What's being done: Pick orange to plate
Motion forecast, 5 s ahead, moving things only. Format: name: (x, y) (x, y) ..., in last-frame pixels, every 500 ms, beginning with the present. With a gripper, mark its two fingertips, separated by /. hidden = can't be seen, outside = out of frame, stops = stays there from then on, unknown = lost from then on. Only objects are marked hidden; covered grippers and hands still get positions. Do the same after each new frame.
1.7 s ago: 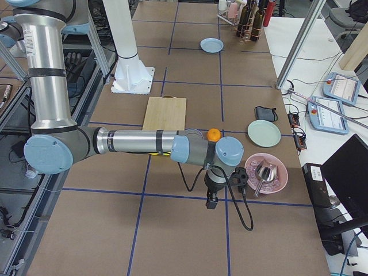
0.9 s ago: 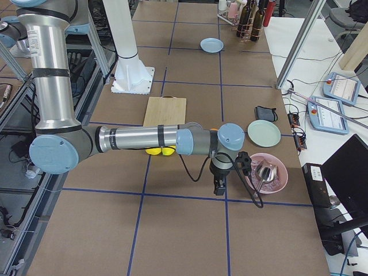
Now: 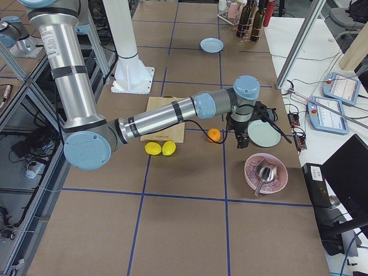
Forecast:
light blue plate: (212, 45) (212, 45) (212, 45) (212, 45) (212, 45) (213, 43) (214, 41) (215, 42) (218, 56) (222, 70) (222, 76)
robot's left gripper: outside (221, 2)/(217, 7) (214, 21)/(212, 25) (210, 33)/(209, 37) (211, 37)/(211, 41) (209, 40)/(209, 44) (209, 42)/(209, 43) (215, 33)/(216, 33) (224, 36)/(225, 37) (219, 62)/(219, 62) (216, 73)/(216, 73)
robot's right gripper: (230, 131)/(239, 147) (233, 136)/(239, 152) (236, 130)/(240, 148) (235, 124)/(238, 141) (236, 121)/(239, 139) (235, 120)/(238, 137) (235, 120)/(238, 137) (234, 121)/(236, 139) (235, 117)/(237, 133) (233, 113)/(234, 127) (231, 113)/(232, 126)

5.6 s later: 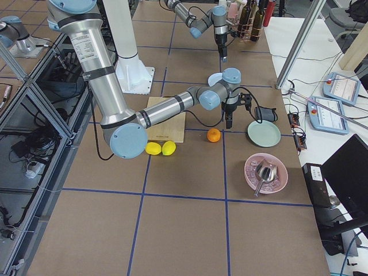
orange fruit: (214, 135) (214, 135) (214, 135) (216, 130) (220, 118) (224, 106) (225, 93) (224, 81) (225, 77) (227, 76) (227, 74)
robot's left gripper: (221, 61)/(223, 63) (227, 47)/(229, 50) (228, 46)/(230, 49) (228, 45)/(231, 48) (229, 44)/(231, 47) (232, 34)/(233, 38) (235, 18)/(232, 24) (236, 11)/(233, 17) (236, 10)/(233, 16) (235, 11)/(233, 16) (233, 8)/(230, 14)
robot's right gripper: (227, 115)/(228, 128) (221, 121)/(222, 133) (217, 126)/(218, 137) (216, 129)/(216, 140) (216, 128)/(216, 137) (224, 108)/(224, 117) (228, 87)/(229, 96) (226, 76)/(227, 83) (221, 73)/(222, 80) (226, 68)/(227, 77) (239, 80)/(242, 88)

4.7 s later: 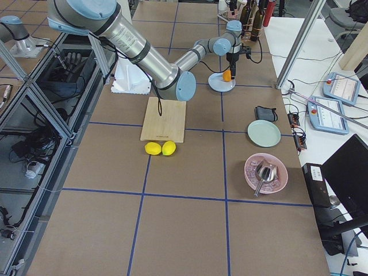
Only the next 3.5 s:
robot's left gripper: (234, 10)/(232, 16) (232, 4)/(229, 11) outside/(225, 3) outside/(216, 2) outside/(211, 1) outside stops
robot's right gripper: (232, 71)/(233, 80) (244, 90)/(249, 100) (251, 118)/(259, 132) (239, 155)/(246, 174) (226, 168)/(229, 189) (222, 170)/(223, 192) (217, 170)/(217, 191) (217, 170)/(216, 192)

